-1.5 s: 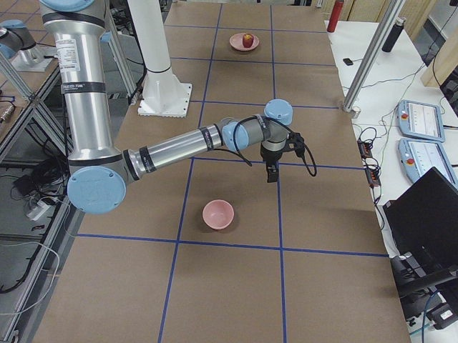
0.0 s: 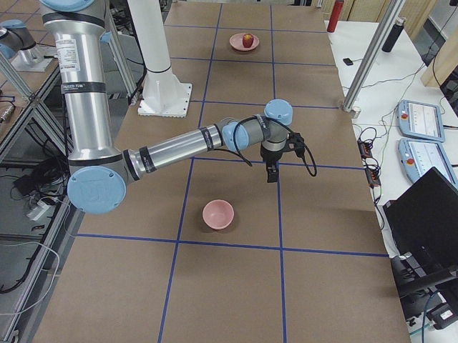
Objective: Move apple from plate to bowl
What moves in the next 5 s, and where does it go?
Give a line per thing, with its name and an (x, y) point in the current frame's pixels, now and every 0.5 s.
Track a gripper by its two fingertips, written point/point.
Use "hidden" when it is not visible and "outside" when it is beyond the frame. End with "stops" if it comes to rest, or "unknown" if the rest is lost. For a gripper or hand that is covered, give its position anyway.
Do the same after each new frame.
pink bowl: (218, 214) (218, 214) (218, 214) (218, 214) (218, 214) (218, 214) (217, 214) (217, 213) (220, 206) (243, 163) (262, 124)
robot's right gripper: (266, 161)/(270, 181) (266, 161)/(270, 181) (264, 164)/(268, 183) (248, 184)/(251, 204) (228, 207)/(230, 229) (220, 208)/(223, 229) (217, 213)/(219, 234) (215, 221)/(216, 231) (218, 222)/(218, 223) (241, 183)/(241, 184) (258, 125)/(257, 126)

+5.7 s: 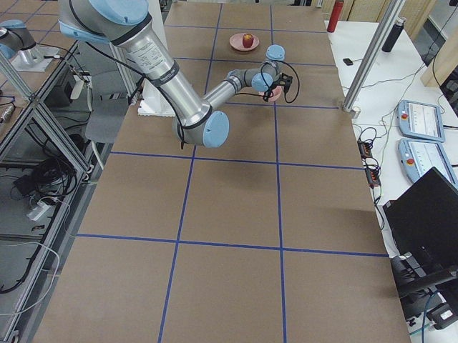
robot's left gripper: outside outside/(258, 1) outside/(258, 1) outside/(257, 5) (255, 12)/(254, 19) (252, 22)/(249, 30) (249, 28)/(244, 35) (250, 29)/(245, 36) (251, 32)/(246, 39) stops
robot's right gripper: (266, 99)/(266, 100) (267, 101)/(267, 102) (266, 103)/(266, 105) (268, 96)/(265, 105) (265, 107)/(261, 124) (258, 121)/(256, 138) stops

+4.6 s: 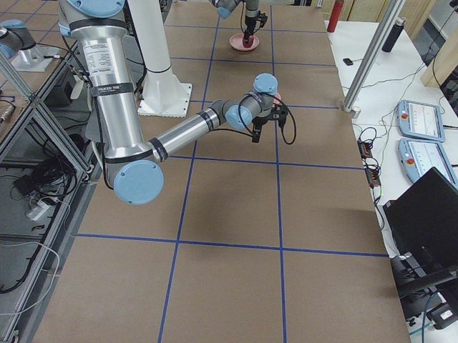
red apple: (248, 41) (248, 41) (248, 41) (248, 40) (251, 42) (261, 63) (270, 82) (272, 91) (270, 94) stops
robot's left gripper: (252, 34)/(247, 41) (251, 34)/(247, 42) (251, 35)/(246, 42) (250, 36)/(246, 42) (254, 36)/(251, 42) (261, 58)/(261, 65) (273, 78)/(274, 87) (273, 86)/(273, 96) (271, 88)/(271, 98) stops
robot's right gripper: (257, 123)/(255, 141) (257, 123)/(255, 141) (257, 124)/(255, 141) (257, 123)/(255, 140) (256, 130)/(254, 148) (251, 147)/(251, 166) stops

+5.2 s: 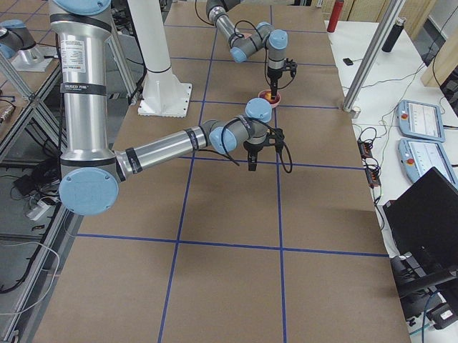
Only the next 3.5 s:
robot's left gripper: (272, 86)/(272, 97) (264, 56)/(262, 66) (265, 20)/(260, 29) (265, 4)/(259, 12) (263, 2)/(258, 10) outside/(258, 6) stops
robot's right gripper: (251, 149)/(251, 168) (252, 154)/(252, 173) (254, 161)/(255, 181) (252, 168)/(254, 188) (251, 170)/(253, 191) (252, 175)/(255, 197) (254, 182)/(256, 204) (253, 182)/(256, 204)

